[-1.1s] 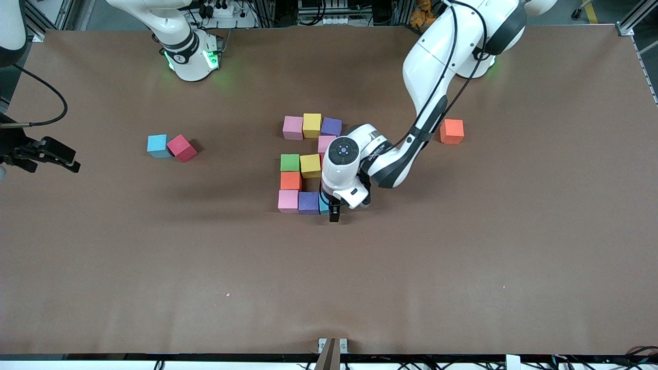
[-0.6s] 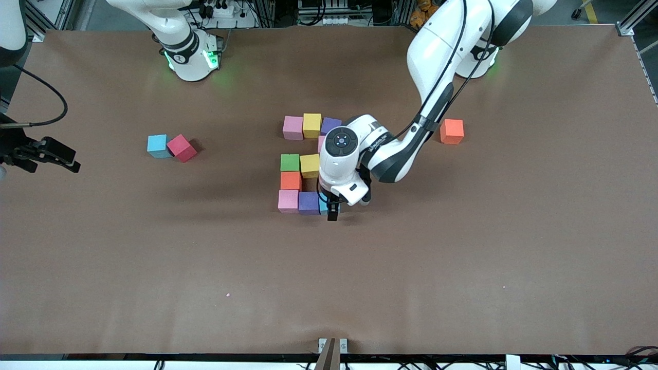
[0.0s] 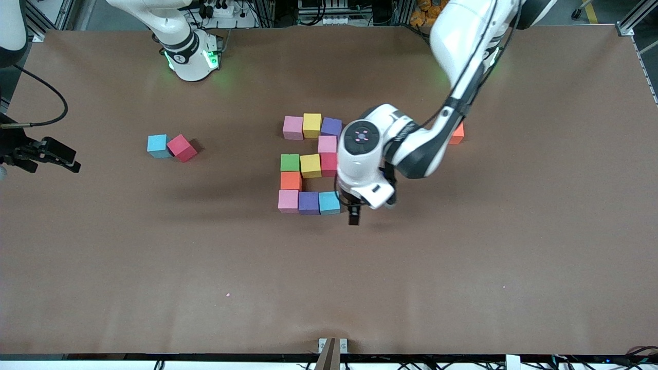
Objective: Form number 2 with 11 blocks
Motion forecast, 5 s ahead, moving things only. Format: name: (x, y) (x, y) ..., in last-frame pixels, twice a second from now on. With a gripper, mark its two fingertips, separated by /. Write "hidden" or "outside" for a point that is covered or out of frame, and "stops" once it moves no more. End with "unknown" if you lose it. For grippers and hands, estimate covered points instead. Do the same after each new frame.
robot's left gripper: (355, 220)/(355, 192) (417, 245)/(417, 213) (468, 245)/(464, 210) (490, 230)/(483, 194) (474, 196)/(476, 162) (484, 176)/(492, 145) (488, 176)/(507, 149) (487, 170)/(515, 149) (491, 158)/(527, 147) (509, 140)/(549, 136) (534, 122)/(578, 118)

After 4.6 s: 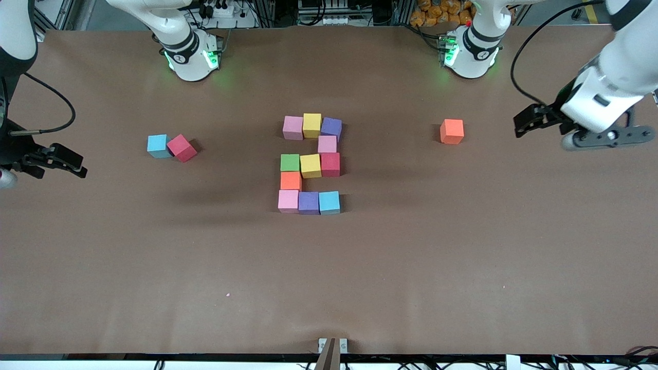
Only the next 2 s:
robot's left gripper: (518, 135)/(559, 131) (535, 120)/(579, 117) (535, 126)/(581, 127) stops
robot's right gripper: (44, 175)/(84, 174) (47, 175)/(86, 174) (48, 175)/(87, 174) (35, 170)/(76, 169) (17, 161)/(59, 160)

